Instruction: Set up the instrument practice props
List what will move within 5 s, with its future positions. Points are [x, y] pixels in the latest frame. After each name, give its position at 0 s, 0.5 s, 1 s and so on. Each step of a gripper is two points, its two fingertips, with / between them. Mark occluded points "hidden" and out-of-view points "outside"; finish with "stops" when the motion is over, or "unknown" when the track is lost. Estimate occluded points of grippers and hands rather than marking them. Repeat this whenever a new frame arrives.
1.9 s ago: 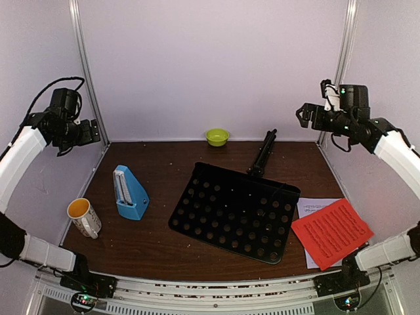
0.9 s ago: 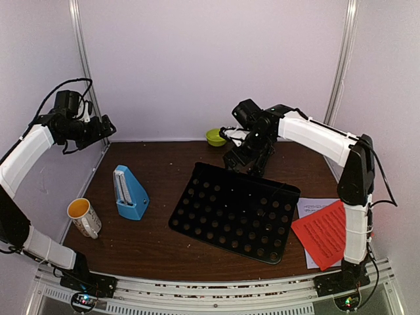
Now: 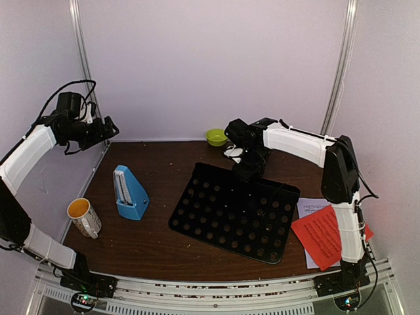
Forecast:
black music stand: [236, 209] [234, 207] [225, 184] [218, 122] [229, 83] [239, 44] [239, 38] [234, 49] [230, 53] [230, 56] [234, 55]
robot's left gripper: [99, 141]/[119, 132] [99, 141]/[119, 132] [95, 137]/[115, 127] [81, 119]/[102, 109] [74, 106]/[95, 96] [109, 115]/[129, 112] [161, 126]/[182, 130] [192, 126]/[210, 134] [203, 133]/[220, 141] [202, 132]/[218, 139] [205, 134]/[221, 141]
robot's right gripper: [243, 180]/[250, 172] [244, 177]/[245, 176] [242, 160]/[242, 160] [253, 99]/[253, 99] [277, 63]/[277, 64] [266, 54]/[266, 54] [259, 56]/[259, 56] [257, 72]/[257, 72] [253, 79]/[253, 79] [256, 82]/[256, 82] [259, 81]/[259, 81]

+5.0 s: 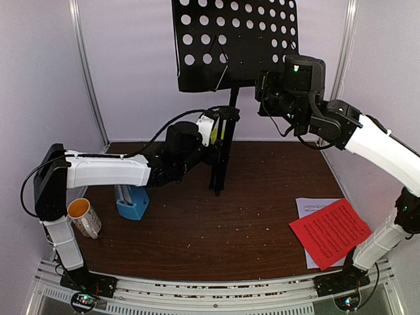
black music stand: [234, 55] [236, 56] [238, 53] [235, 54] [231, 55] [231, 54] [229, 53] [221, 58] [217, 67] [220, 68] [227, 68]
robot's left gripper: [206, 135]/[221, 141] [202, 129]/[220, 134] [213, 129]/[221, 132] [216, 135]/[223, 140] [213, 150]/[227, 165] [210, 134]/[226, 144] [217, 126]/[222, 130] [211, 136]/[214, 139] [211, 143]/[213, 146] [214, 144]/[216, 147] [216, 144]/[218, 147]
robot's right gripper: [259, 81]/[259, 81] [258, 83]/[258, 83] [260, 82]/[260, 82] [263, 74]/[263, 74] [262, 76]/[262, 76] [262, 75]/[262, 75] [260, 75]/[260, 75] [257, 75]/[257, 75] [250, 89]/[250, 89] [255, 73]/[252, 92] [273, 63]/[262, 97]

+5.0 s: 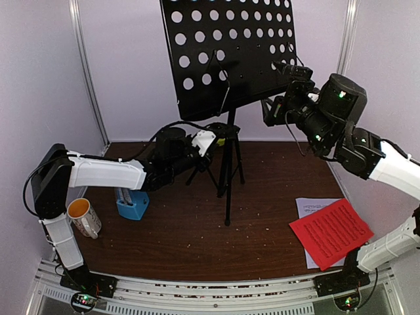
black music stand: [227, 68] [223, 67] [218, 68] [217, 68] [217, 68] [217, 68] [217, 68] [220, 69] [217, 71] [214, 72] [218, 72]
robot's left gripper: [216, 144]/[218, 147] [214, 143]/[216, 146] [210, 146]/[217, 155] [207, 147]/[218, 162] [184, 144]/[202, 158] [201, 166]/[217, 175] [220, 171]/[235, 176] [230, 164]/[240, 167] [230, 169]/[233, 170] [220, 179]/[222, 181] [218, 182]/[219, 184]
robot's right gripper: [274, 62]/[262, 97] [280, 77]/[268, 113] [284, 102]/[279, 135] [269, 117]/[283, 136] [250, 143]/[274, 138] [238, 154]/[259, 146] [244, 151]/[264, 148] [250, 147]/[270, 145] [250, 150]/[271, 146] [238, 169]/[252, 155] [227, 174]/[239, 160]

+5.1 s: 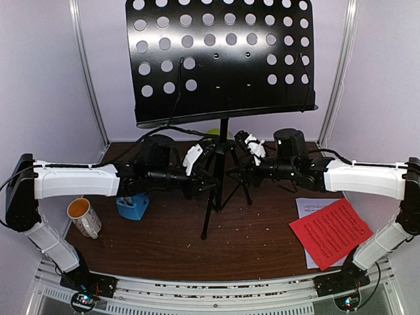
black music stand: [219, 72] [213, 67] [214, 67] [219, 69] [225, 71] [229, 71] [224, 63] stops
robot's left gripper: [217, 182]/[218, 184] [201, 177]/[204, 181] [188, 171]/[200, 183] [200, 185]/[207, 191] [197, 197]/[199, 199] [202, 187]/[204, 189] [199, 170]/[201, 172] [189, 162]/[202, 175] [186, 174]/[197, 188] [191, 184]/[198, 192] [195, 186]/[197, 188]
robot's right gripper: [227, 172]/[237, 160] [227, 165]/[228, 163] [225, 167]/[227, 166] [225, 169]/[227, 167] [232, 179]/[233, 177] [236, 172]/[238, 171] [233, 155]/[234, 154] [222, 165]/[238, 150] [235, 194]/[249, 178] [234, 194]/[244, 182] [236, 184]/[238, 181]

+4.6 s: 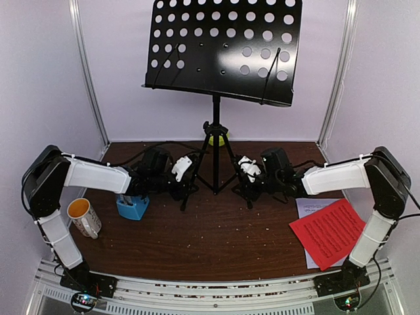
black music stand: [221, 61] [223, 62] [225, 63] [226, 62] [217, 53] [220, 57] [222, 62] [226, 61] [219, 58] [221, 58] [224, 58]
robot's left gripper: [193, 184]/[198, 190] [195, 186]/[196, 188] [186, 196]/[188, 198] [188, 197]/[190, 199] [188, 181]/[190, 182] [183, 193]/[185, 195] [178, 201]/[180, 203] [179, 204]/[181, 206] [176, 204]/[178, 206] [180, 207]/[181, 209] [182, 209]/[183, 211]
robot's right gripper: [233, 189]/[242, 180] [236, 183]/[238, 182] [246, 194]/[247, 192] [249, 196]/[250, 194] [243, 178]/[245, 176] [248, 191]/[250, 189] [253, 198]/[255, 196] [261, 199]/[263, 197] [254, 193]/[256, 190] [260, 198]/[262, 195] [261, 198]/[263, 195]

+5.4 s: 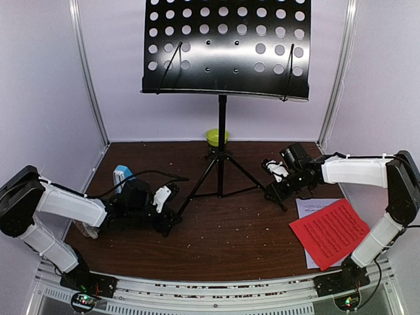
red sheet of music: [331, 233] [331, 233] [331, 233] [331, 233] [331, 233] [331, 233] [332, 233] [331, 232] [321, 230] [303, 227] [277, 225]
robot's left gripper: [175, 214]/[181, 219] [163, 193]/[177, 204] [164, 182]/[178, 193] [166, 174]/[180, 187] [159, 169]/[173, 183] [158, 170]/[172, 183] [158, 171]/[172, 184] [160, 167]/[174, 181] [161, 166]/[175, 180] [156, 168]/[171, 181] [157, 187]/[169, 197]
robot's right gripper: [267, 196]/[276, 191] [277, 181]/[297, 177] [293, 206]/[317, 208] [283, 224]/[306, 216] [285, 231]/[302, 221] [292, 232]/[304, 223] [294, 230]/[299, 224] [295, 227]/[296, 226] [290, 217]/[290, 217] [271, 205]/[271, 205] [250, 193]/[250, 193]

